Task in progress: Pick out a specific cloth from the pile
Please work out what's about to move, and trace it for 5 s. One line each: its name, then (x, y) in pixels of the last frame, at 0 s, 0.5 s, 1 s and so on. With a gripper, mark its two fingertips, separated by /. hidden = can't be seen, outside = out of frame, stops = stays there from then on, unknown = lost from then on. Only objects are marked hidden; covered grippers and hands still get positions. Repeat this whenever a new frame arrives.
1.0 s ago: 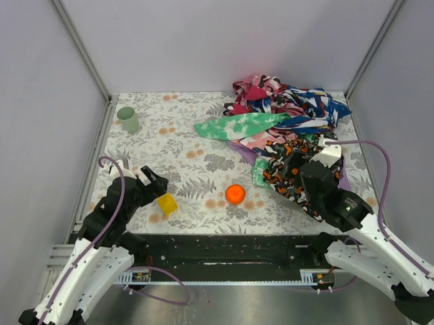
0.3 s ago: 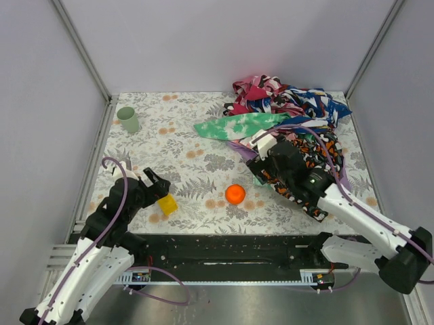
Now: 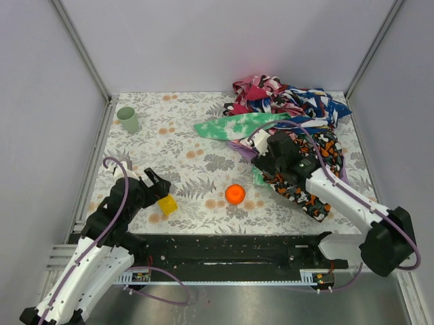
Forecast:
purple cloth: (285, 157) (282, 152) (274, 139) (276, 136) (279, 135) (282, 134) (279, 131) (264, 116) (245, 98) (212, 78) (158, 66)
green tie-dye cloth: (250, 134) (254, 131) (264, 122) (274, 120) (275, 120) (277, 119) (277, 117) (284, 106) (289, 108) (282, 106) (281, 106)
orange and black camouflage cloth: (302, 171) (305, 164) (312, 146) (319, 140) (322, 139) (322, 138) (320, 137) (315, 131) (318, 131) stops
red and pink camouflage cloth: (254, 95) (256, 92) (260, 85) (264, 83) (264, 83) (266, 83) (266, 82) (270, 78) (265, 89) (262, 92) (258, 93)
blue patterned cloth: (309, 110) (312, 106) (320, 97) (322, 93) stops
light pink patterned cloth: (266, 138) (269, 133) (277, 120) (283, 116) (283, 116) (285, 115) (284, 114) (284, 110) (281, 111) (281, 116) (277, 119)
left gripper: (149, 169)/(170, 183) (152, 167)/(172, 183) (158, 161)/(176, 179) (226, 131)/(236, 154) (265, 129)/(272, 149) (274, 117)/(282, 133) (264, 124)/(268, 130) (230, 94)/(234, 103) (207, 62)/(210, 72) (173, 39)/(177, 50) (133, 31)/(137, 42)
right gripper: (263, 174)/(252, 160) (268, 149)/(261, 139) (297, 114)/(293, 102) (307, 106)/(304, 94) (310, 104)/(307, 93) (312, 104)/(310, 93) (312, 104)/(310, 93) (318, 103)/(316, 96) (322, 104)/(320, 96) stops

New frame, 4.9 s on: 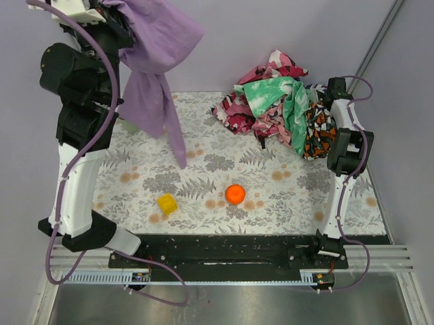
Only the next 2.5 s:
purple cloth: (155, 64) (186, 78) (189, 119) (194, 143) stops
orange and black camouflage cloth: (319, 131) (319, 131) (320, 133) (322, 150) (323, 158) (324, 157)
blue patterned cloth: (320, 93) (320, 93) (321, 95) (324, 99) stops
left gripper: (129, 31)/(132, 42) (167, 34)/(171, 45) (167, 76)/(170, 85) (189, 126)/(187, 134) (204, 111)/(206, 137) (163, 156)/(176, 175)
right gripper: (323, 104)/(321, 97) (324, 106)/(322, 98) (326, 108)/(324, 100) (341, 106)/(328, 93) (342, 130)/(330, 114) (326, 171)/(330, 148)

